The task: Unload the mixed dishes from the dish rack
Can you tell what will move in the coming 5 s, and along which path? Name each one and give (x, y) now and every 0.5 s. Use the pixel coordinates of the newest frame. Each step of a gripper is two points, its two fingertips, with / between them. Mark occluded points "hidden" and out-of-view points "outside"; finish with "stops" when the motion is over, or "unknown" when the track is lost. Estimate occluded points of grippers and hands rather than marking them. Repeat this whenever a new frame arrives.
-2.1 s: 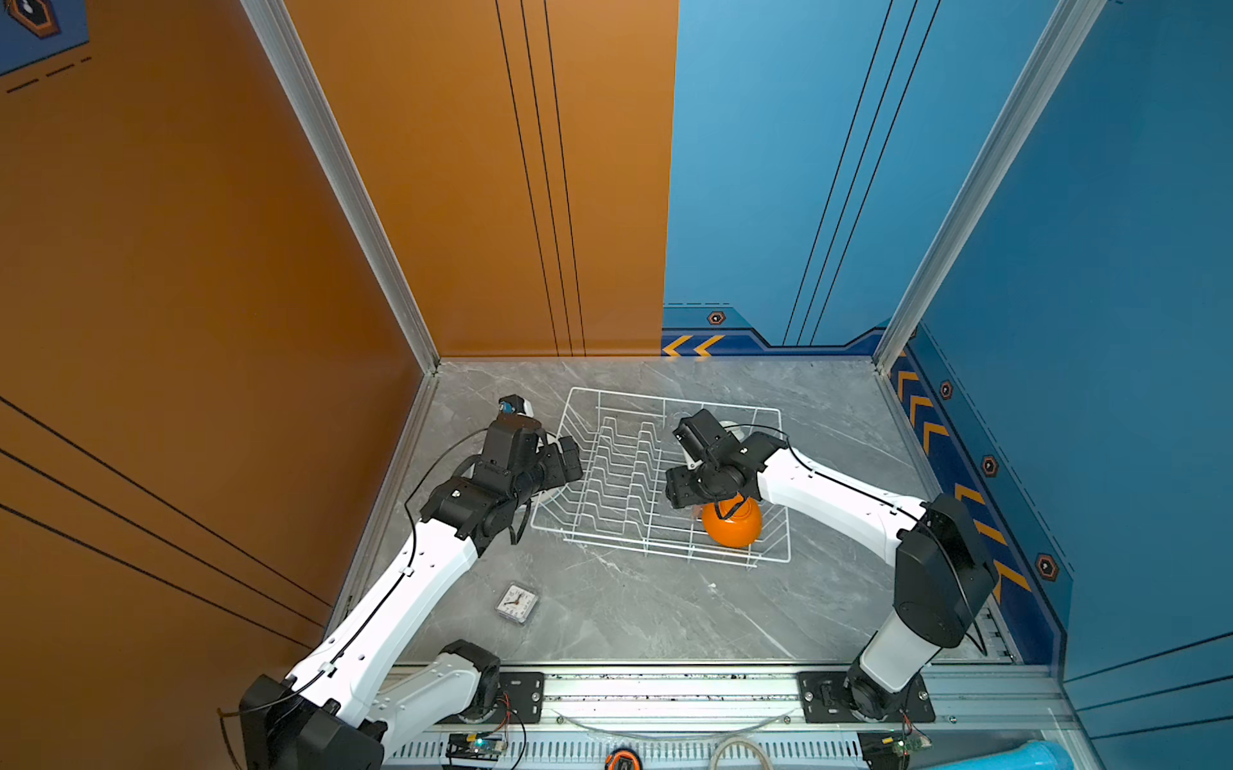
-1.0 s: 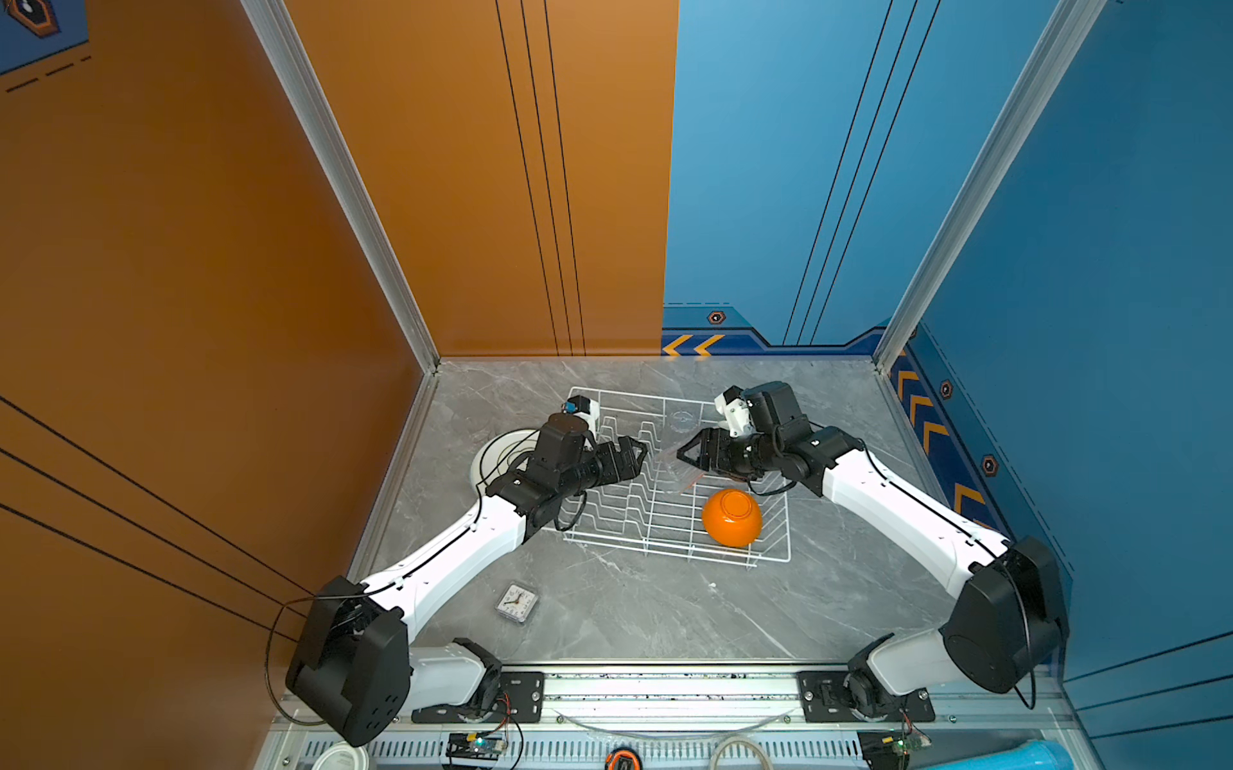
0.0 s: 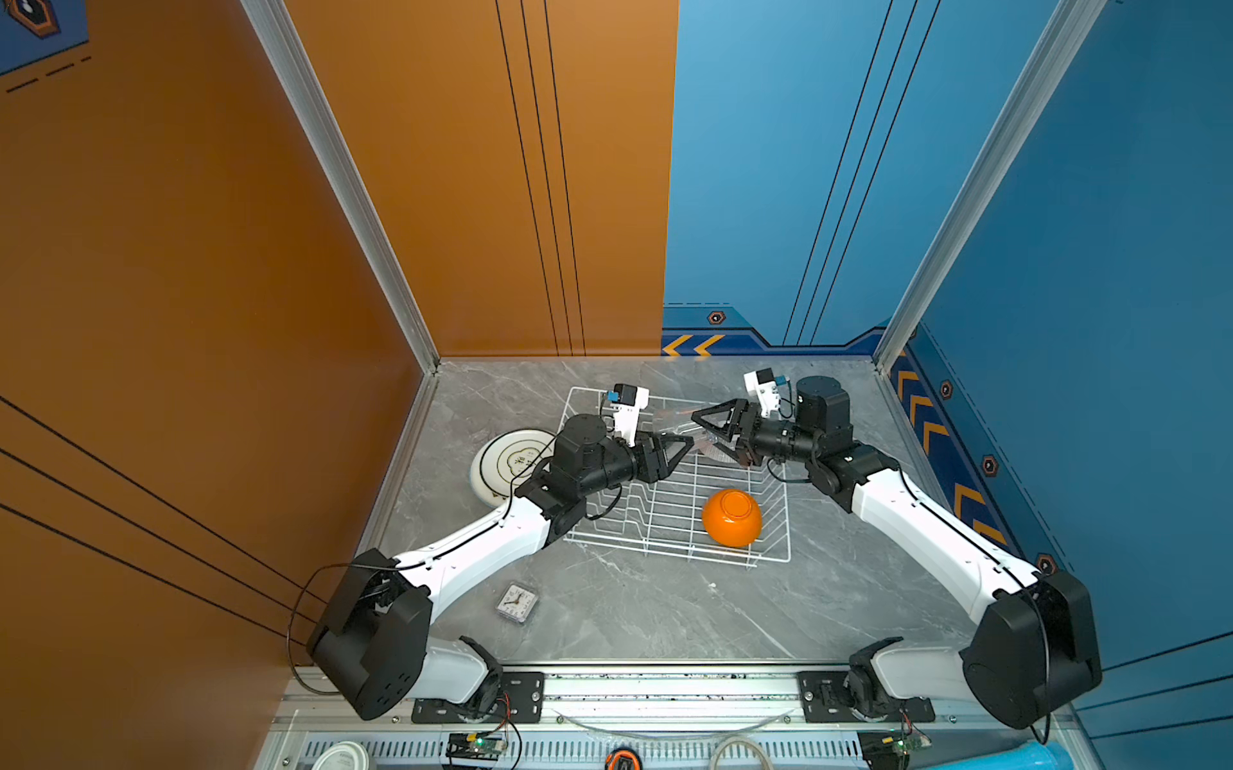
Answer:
robot's left gripper: (674, 437)/(690, 441) (696, 435)/(697, 436) (686, 433)/(687, 433) (621, 413)/(623, 413) (535, 380)/(537, 379) (538, 388)/(540, 387) (538, 399)/(540, 399) (528, 402)/(552, 396) (511, 373)/(556, 362) (529, 411)/(574, 399) (526, 440)/(570, 426)
robot's right gripper: (694, 417)/(704, 434) (701, 406)/(708, 426) (695, 412)/(706, 437) (712, 423)/(733, 444) (722, 443)/(753, 458) (737, 462)/(774, 474) (736, 465)/(773, 477) (724, 473)/(763, 484) (698, 448)/(738, 455) (668, 421)/(707, 422) (662, 429)/(698, 427)

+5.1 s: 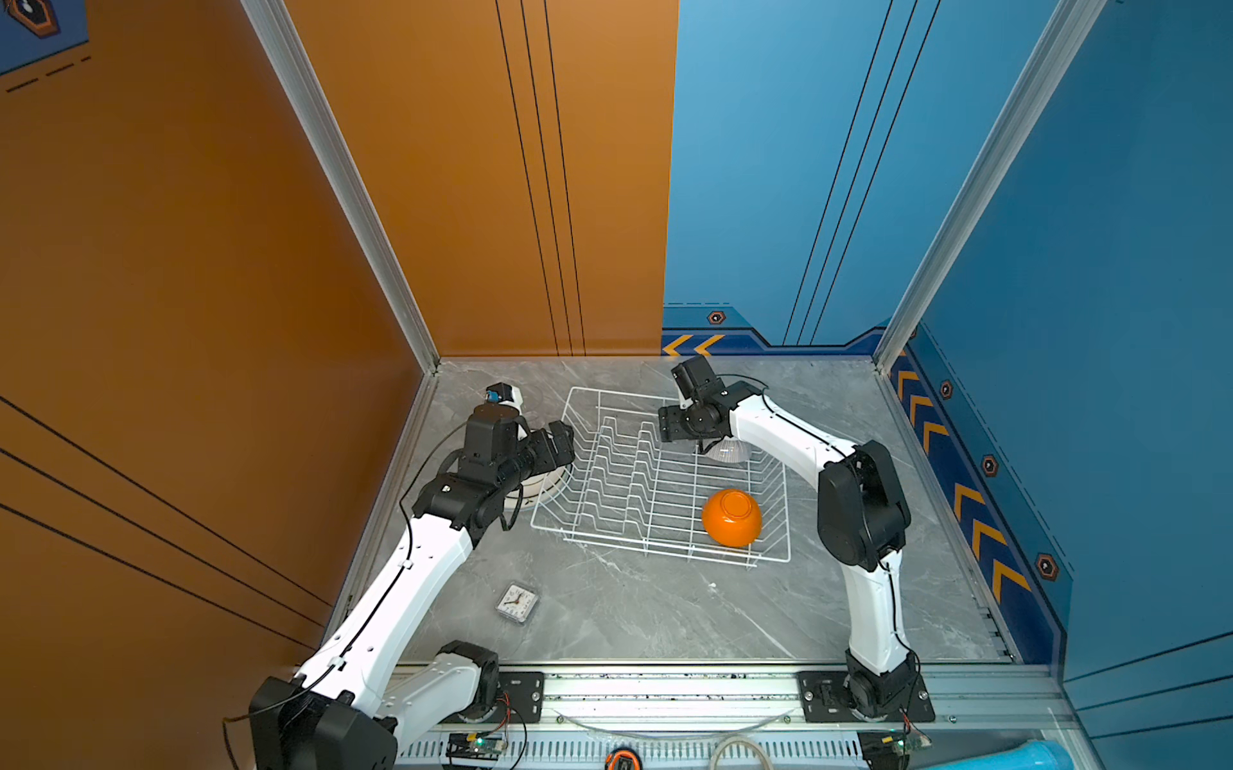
clear drinking glass: hidden hidden hidden hidden (690, 433) (688, 430) (686, 426) (684, 422) (668, 419) (651, 416) (642, 414)
robot's left gripper: (527, 443)/(571, 429) (528, 445)/(572, 432) (536, 449)/(579, 435) (543, 452)/(584, 439) (563, 454)/(600, 440) (616, 444)/(650, 439) (663, 443)/(685, 449) (676, 431)/(689, 437) (689, 419)/(691, 420) (677, 415)/(678, 416) (592, 386)/(594, 386)
robot's right gripper: (662, 429)/(695, 426) (666, 429)/(695, 425) (667, 430)/(696, 426) (675, 427)/(705, 424) (681, 422)/(710, 426) (696, 422)/(719, 430) (703, 424)/(722, 437) (691, 411)/(704, 426) (693, 408)/(705, 423) (695, 408)/(709, 423) (718, 426)/(738, 439)

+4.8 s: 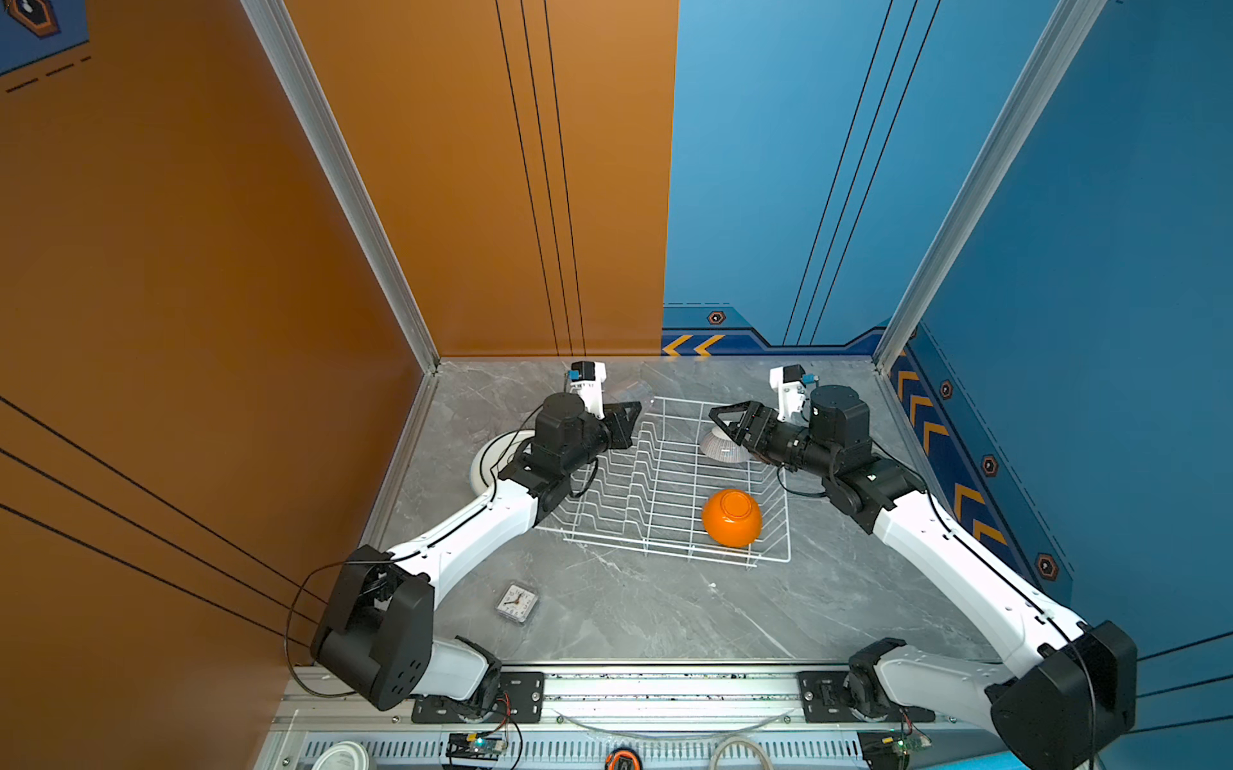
pale pink ribbed bowl: (722, 441) (722, 441) (722, 441) (736, 443) (748, 447) stops
robot's left gripper: (635, 403)/(637, 403) (543, 385)/(545, 384) (546, 403)/(548, 403) (566, 401)/(568, 400) (589, 396)/(591, 396) (587, 397)/(589, 397) (572, 406)/(586, 404) (557, 398)/(595, 394) (555, 385)/(599, 381) (577, 400)/(625, 401) (576, 416)/(623, 415)
robot's right gripper: (712, 413)/(729, 427) (722, 439)/(744, 452) (729, 442)/(751, 456) (734, 445)/(756, 459) (742, 445)/(764, 459) (757, 464)/(785, 476) (758, 469)/(787, 480) (758, 470)/(788, 481) (754, 470)/(786, 482) (745, 455)/(777, 476) (744, 445)/(772, 473)

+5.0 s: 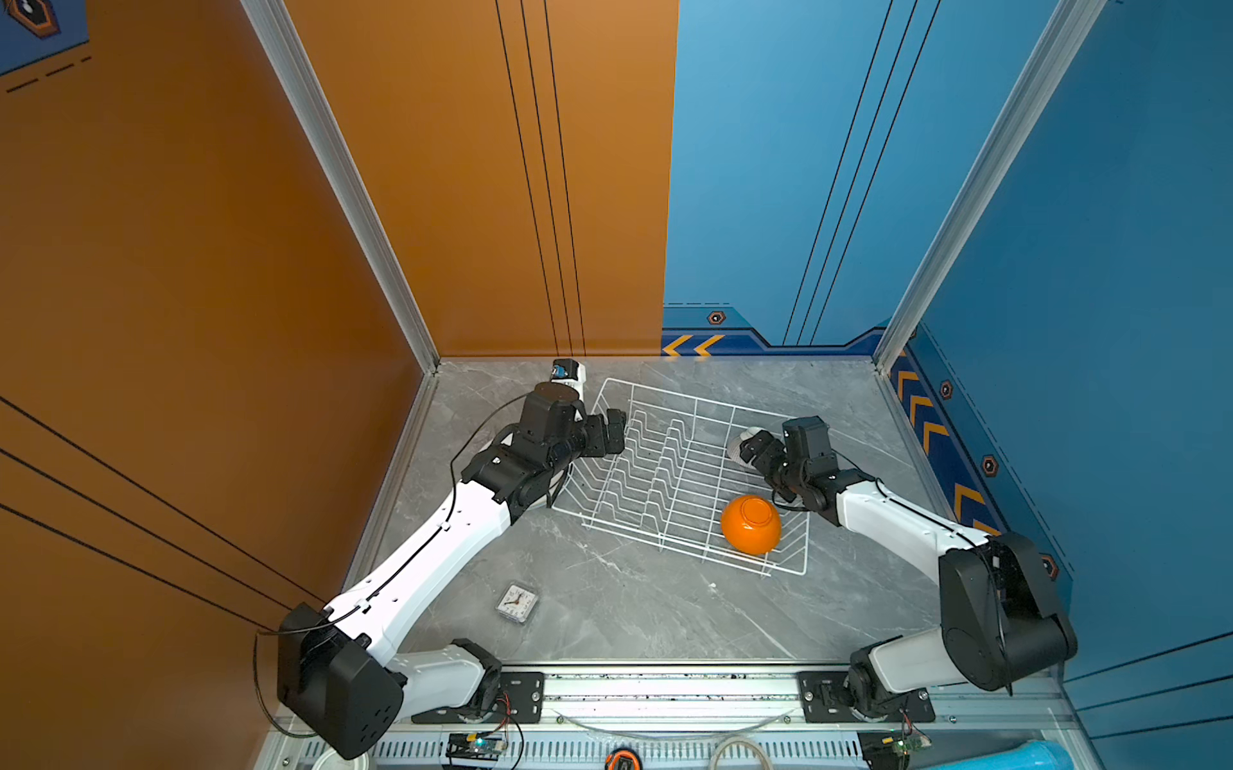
white wire dish rack: (686, 477) (686, 477) (688, 474) (692, 469) (696, 465) (701, 461) stops
orange bowl: (751, 524) (751, 524) (754, 517) (757, 511) (760, 506) (764, 501) stops
pale pink ribbed bowl: (751, 447) (751, 447) (746, 439) (746, 432) (750, 427) (753, 422) (753, 418) hidden hidden hidden hidden
robot's right gripper: (744, 445)/(772, 473) (745, 448)/(769, 478) (746, 439)/(765, 461) (740, 427)/(760, 443) (743, 418)/(764, 433) (745, 416)/(765, 435) (745, 414)/(757, 425) (759, 407)/(771, 417) (762, 405)/(776, 420) (757, 400)/(762, 406) (755, 406)/(757, 408)

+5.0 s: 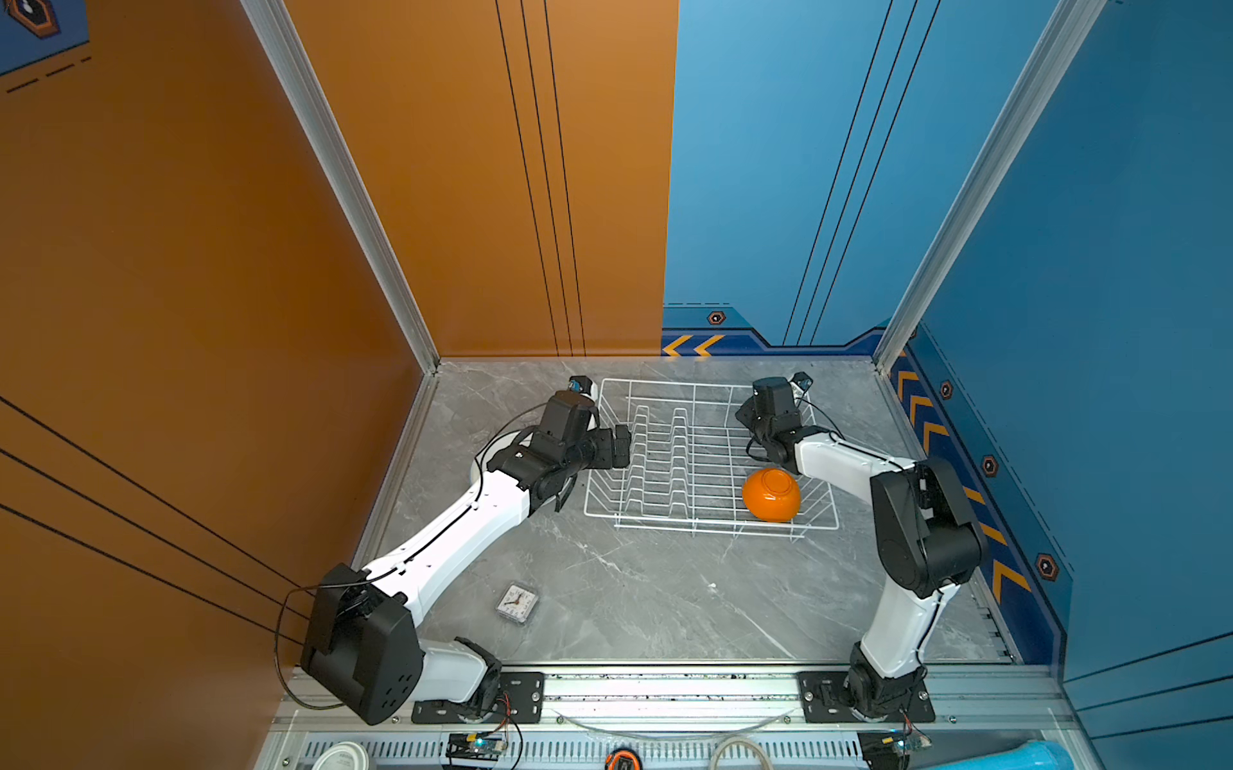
pale pink ribbed bowl: hidden hidden (704, 408) (688, 406) (667, 406) (661, 410) (657, 410) (665, 408) (610, 398) (536, 449) (476, 503)
robot's left gripper: (584, 434)/(629, 434) (579, 433)/(624, 432) (582, 444)/(625, 444) (636, 435)/(668, 450) (652, 420)/(676, 431) (649, 407)/(668, 412) (646, 406)/(655, 407) (642, 402)/(648, 403) (591, 392)/(597, 392) (497, 448)/(502, 446) (446, 525)/(451, 521)
robot's right gripper: (755, 406)/(757, 408) (719, 393)/(722, 394) (700, 387)/(702, 388) (681, 386)/(682, 388) (665, 386)/(666, 388) (666, 393)/(667, 396) (664, 391)/(665, 394) (683, 383)/(683, 400) (752, 370)/(759, 387) (768, 430)/(786, 442) (766, 448)/(787, 456)

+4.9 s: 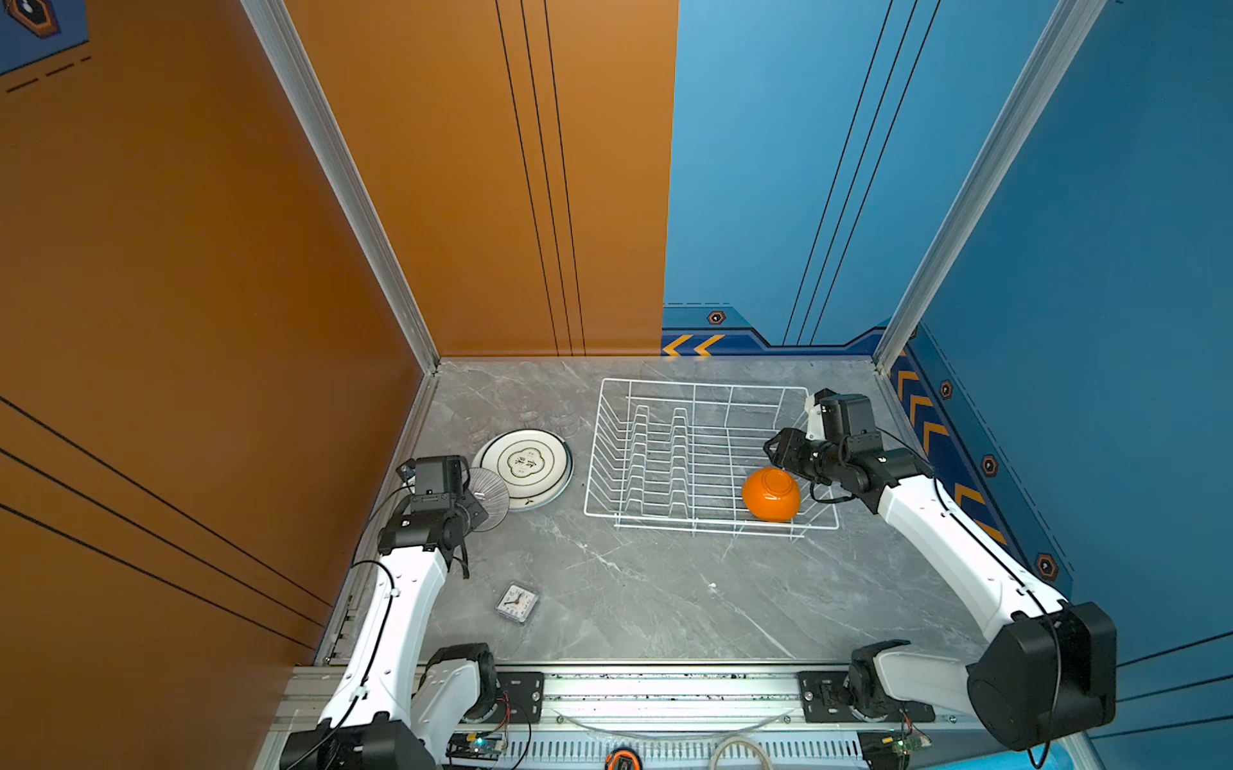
orange bowl: (771, 495) (771, 495) (771, 495) (771, 495) (771, 495) (771, 495) (749, 475) (739, 462) (738, 460) stops
pale pink ribbed bowl: (480, 499) (459, 522) (460, 524) (464, 524) (464, 524) (464, 524) hidden hidden hidden hidden hidden
robot's left gripper: (455, 514)/(460, 511) (438, 543)/(441, 539) (440, 547)/(443, 542) (442, 551)/(454, 532) (441, 546)/(467, 503) (449, 536)/(477, 495) (474, 508)/(508, 474) (497, 481)/(540, 456) (533, 452)/(583, 439) stops
robot's right gripper: (765, 447)/(786, 456) (761, 454)/(782, 461) (759, 459)/(780, 466) (753, 467)/(776, 474) (747, 485)/(783, 494) (753, 488)/(795, 496) (737, 483)/(775, 489) (737, 453)/(777, 464) (738, 454)/(771, 472) (738, 443)/(764, 463) (734, 435)/(760, 456)

